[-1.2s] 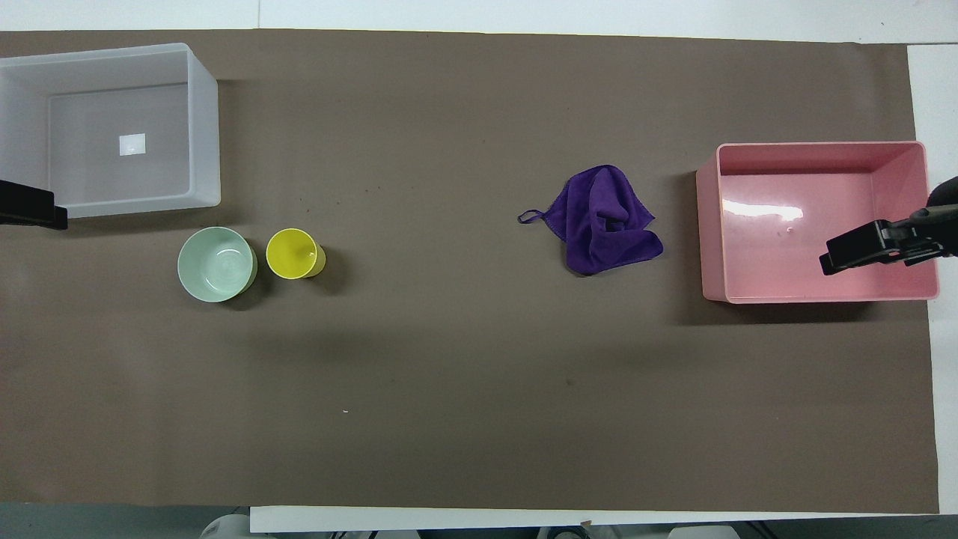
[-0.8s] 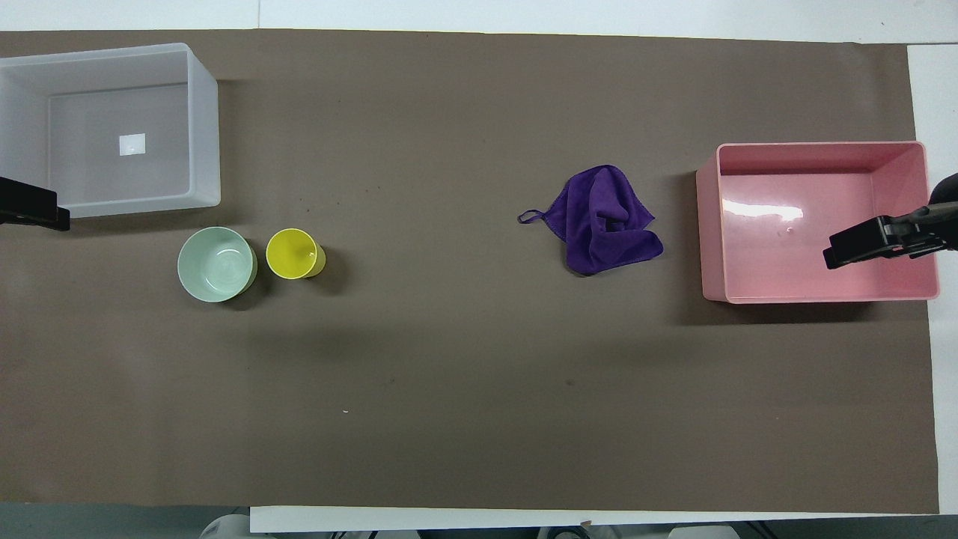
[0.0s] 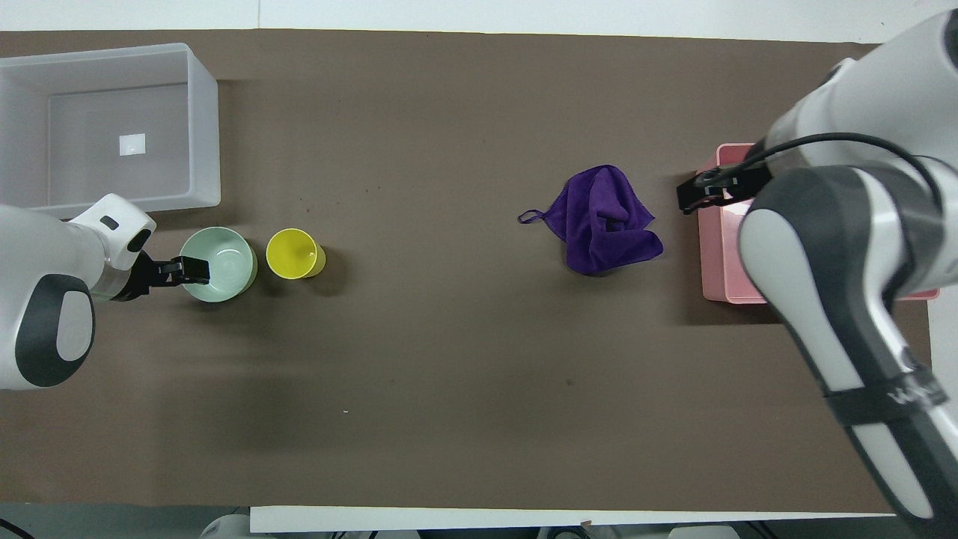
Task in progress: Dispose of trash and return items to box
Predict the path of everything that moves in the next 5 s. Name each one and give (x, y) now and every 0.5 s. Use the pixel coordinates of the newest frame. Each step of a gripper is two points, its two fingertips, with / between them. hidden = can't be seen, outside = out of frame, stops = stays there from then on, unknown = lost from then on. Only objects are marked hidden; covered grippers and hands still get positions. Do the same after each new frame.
pale green bowl: (216, 264) (215, 263) (198, 247) (124, 157) (142, 119) (151, 123) stops
yellow cup: (295, 255) (295, 255) (295, 255) (295, 255) (295, 255) (295, 255) (295, 255) (295, 260) (281, 234) (145, 145) (105, 106)
purple cloth: (602, 220) (602, 220) (602, 220) (604, 220) (634, 222) (731, 222) (821, 228) (819, 240) (787, 245) stops
robot's left gripper: (200, 275)/(145, 285) (201, 286)/(180, 291) (165, 261)/(162, 261) (88, 171)/(86, 172) (111, 134)/(109, 135) (113, 117)/(82, 129) (265, 208)/(205, 225) (285, 270)/(244, 285) (269, 254)/(267, 254) (71, 138)/(69, 139) (81, 114)/(80, 115)
robot's right gripper: (756, 200)/(690, 207) (646, 198)/(588, 200) (625, 217)/(581, 217) (606, 220)/(602, 220) (642, 216)/(639, 216) (739, 214)/(736, 214) (878, 224)/(874, 224) (842, 241)/(839, 241) (821, 243)/(808, 243) (848, 234)/(789, 236) (828, 227)/(760, 233)

